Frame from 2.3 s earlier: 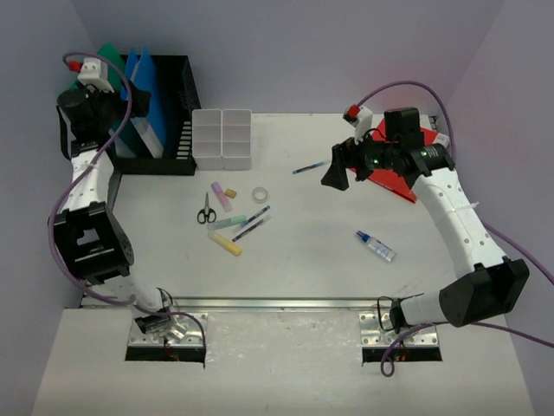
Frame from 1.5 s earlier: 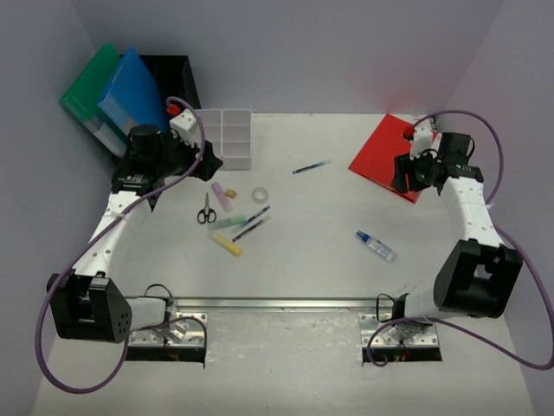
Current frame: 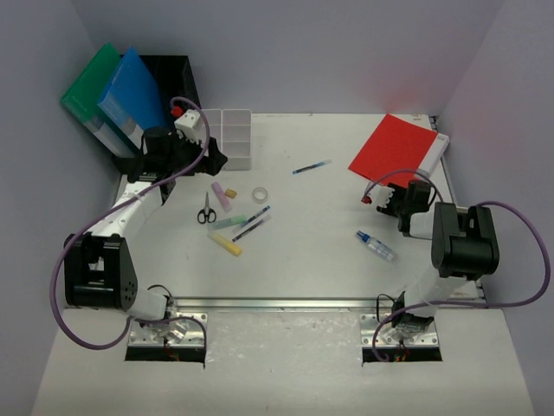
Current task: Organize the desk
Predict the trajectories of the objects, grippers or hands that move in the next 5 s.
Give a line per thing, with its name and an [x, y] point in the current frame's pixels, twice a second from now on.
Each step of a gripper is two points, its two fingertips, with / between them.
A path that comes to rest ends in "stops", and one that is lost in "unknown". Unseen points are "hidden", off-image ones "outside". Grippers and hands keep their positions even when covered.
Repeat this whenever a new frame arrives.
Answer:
red folder: [399, 157] [399, 157] [399, 157] [399, 157] [399, 157] [399, 157] [399, 157] [385, 161] [366, 165] [354, 170] [348, 174]
robot's left gripper: [206, 150]/[226, 158] [206, 152]/[227, 159] [214, 159]/[234, 166] [245, 166]/[264, 178] [242, 162]/[263, 173] [242, 163]/[264, 174] [245, 164]/[265, 174] [262, 177]/[281, 188] [283, 186]/[300, 197] [302, 200]/[322, 189] [312, 195]/[332, 179]
robot's right gripper: [397, 202]/[403, 192] [400, 198]/[402, 193] [399, 190]/[399, 190] [391, 190]/[398, 174] [402, 194]/[407, 179] [407, 189]/[407, 189] [410, 182]/[410, 182] [395, 187]/[395, 187] [382, 183]/[382, 183] [370, 188]/[370, 188] [358, 192]/[358, 192]

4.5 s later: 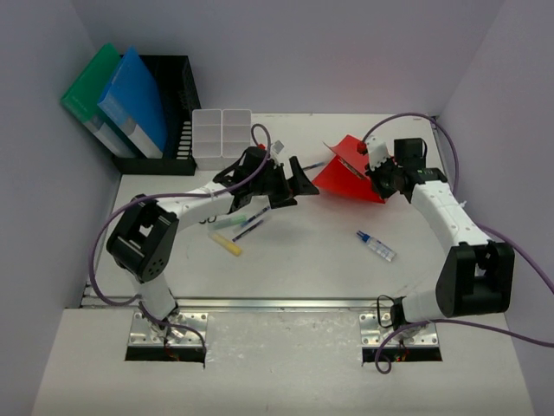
red folder: [354, 170] [348, 174] [342, 178] [335, 182] [328, 184] [330, 183] [328, 180] [329, 183] [330, 182] [335, 170] [340, 155]
robot's left gripper: [298, 202]/[318, 193] [310, 195]/[331, 179] [304, 193]/[325, 177] [312, 187]/[331, 170] [315, 188]/[327, 177] [313, 189]/[313, 189] [309, 183]/[310, 183] [310, 185]/[310, 185] [303, 194]/[321, 181] [284, 177]/[303, 165] [287, 184]/[303, 170]
robot's right gripper: [372, 188]/[372, 188] [359, 192]/[359, 192] [358, 204]/[358, 204] [348, 206]/[348, 206] [341, 210]/[341, 210] [337, 212]/[354, 205] [353, 214]/[366, 224] [349, 200]/[356, 214] [349, 207]/[349, 207] [355, 185]/[354, 185] [360, 174]/[360, 174]

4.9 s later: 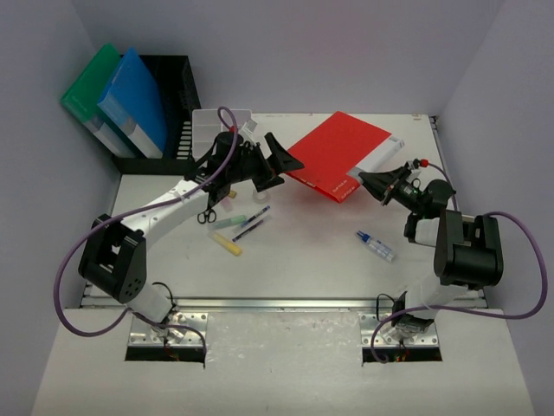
red folder: [341, 156] [337, 151] [336, 142] [321, 123] [325, 155] [324, 202] [318, 210] [319, 209] [315, 213] [315, 214] [312, 205]
robot's left gripper: [286, 180]/[303, 167] [302, 185]/[318, 170] [315, 160]/[317, 158] [293, 147]/[294, 147] [283, 175]/[283, 176] [276, 209]/[276, 211] [276, 211]/[276, 213] [281, 209]/[281, 211] [277, 211]/[277, 213] [280, 214]/[279, 216] [283, 210]/[283, 214]
robot's right gripper: [359, 176]/[359, 176] [354, 170]/[354, 171] [345, 176]/[345, 176] [361, 178]/[356, 183] [405, 134]/[409, 113] [409, 121]/[410, 109] [401, 130]/[398, 128] [375, 98]/[384, 90] [345, 191]/[349, 158] [326, 208]/[325, 175] [318, 205]/[318, 201]

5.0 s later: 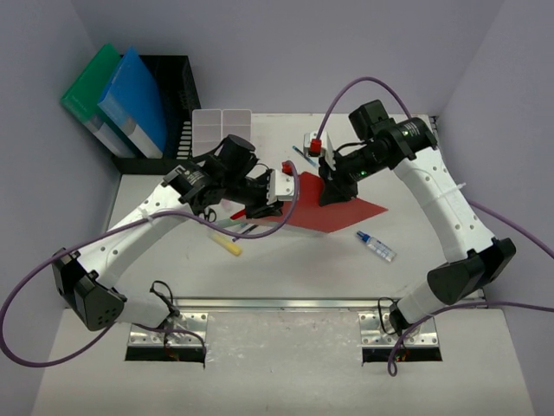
red folder: [312, 205] [332, 229] [317, 196] [311, 184] [310, 189] [308, 198] [306, 203] [295, 198] [230, 137] [152, 58] [133, 42]
robot's left gripper: [284, 209]/[284, 214] [221, 142]/[244, 163] [222, 182]/[236, 199] [222, 181]/[227, 197] [241, 173]/[244, 188] [257, 168]/[258, 181] [259, 175]/[259, 178] [258, 176]/[258, 176] [203, 133]/[203, 133] [110, 38]/[110, 38] [104, 20]/[104, 20]
robot's right gripper: [318, 204]/[318, 202] [323, 212]/[323, 212] [324, 174]/[324, 174] [326, 163]/[326, 163] [327, 167]/[327, 167] [323, 175]/[323, 175] [321, 183]/[321, 183] [320, 191]/[313, 180] [317, 184]/[317, 170] [320, 189]/[320, 173] [320, 191]/[320, 175]

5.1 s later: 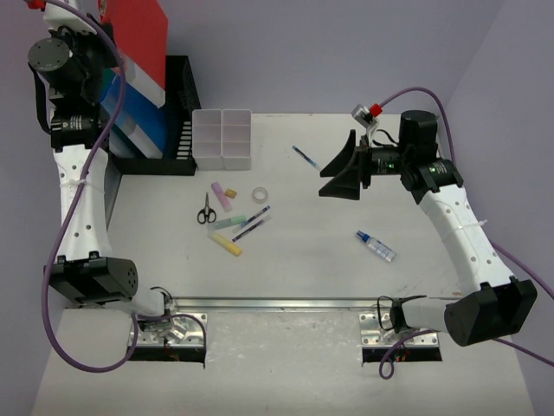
red folder: [132, 42] [143, 57] [152, 71] [159, 86] [163, 92] [167, 98] [171, 104] [178, 104] stops
clear bottle with blue cap: [377, 246] [377, 246] [377, 246] [377, 246] [377, 246] [377, 246] [377, 246] [377, 246] [377, 246] [377, 246] [364, 235]
robot's left gripper: [105, 23]/[105, 23] [121, 52]/[121, 52] [128, 68]/[128, 68] [141, 97]/[141, 97] [139, 80]/[139, 80] [152, 87]/[152, 87] [158, 98]/[162, 99] [117, 36]/[153, 40] [154, 126]/[185, 138] [199, 192]/[222, 211] [211, 199]/[233, 215]
robot's right gripper: [320, 191]/[320, 175] [320, 192]/[320, 176] [320, 193]/[320, 178] [320, 193]/[320, 178] [320, 193]/[320, 178] [320, 194]/[320, 180] [319, 194]/[319, 181] [320, 198]/[326, 183] [333, 221]/[349, 205] [362, 257]/[378, 242] [375, 264]/[387, 253]

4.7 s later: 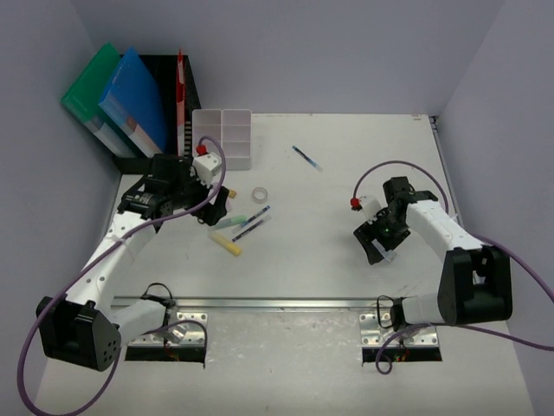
clear bottle with blue cap: [377, 246] [355, 228] [322, 205] [301, 196] [296, 200] [279, 176] [262, 151] [251, 134] hidden hidden hidden
robot's left gripper: [205, 194]/[227, 213] [221, 209]/[240, 222] [252, 186]/[265, 194] [285, 177]/[293, 183] [291, 176]/[296, 182] [295, 179]/[296, 180] [287, 164]/[288, 165] [240, 100]/[243, 101] [230, 91]/[233, 92] [208, 84]/[211, 85] [208, 89]/[211, 90]
robot's right gripper: [369, 262]/[386, 247] [375, 258]/[378, 256] [311, 215]/[314, 211] [300, 215]/[301, 212] [295, 219]/[296, 217] [294, 220]/[294, 218] [291, 219]/[294, 210] stops

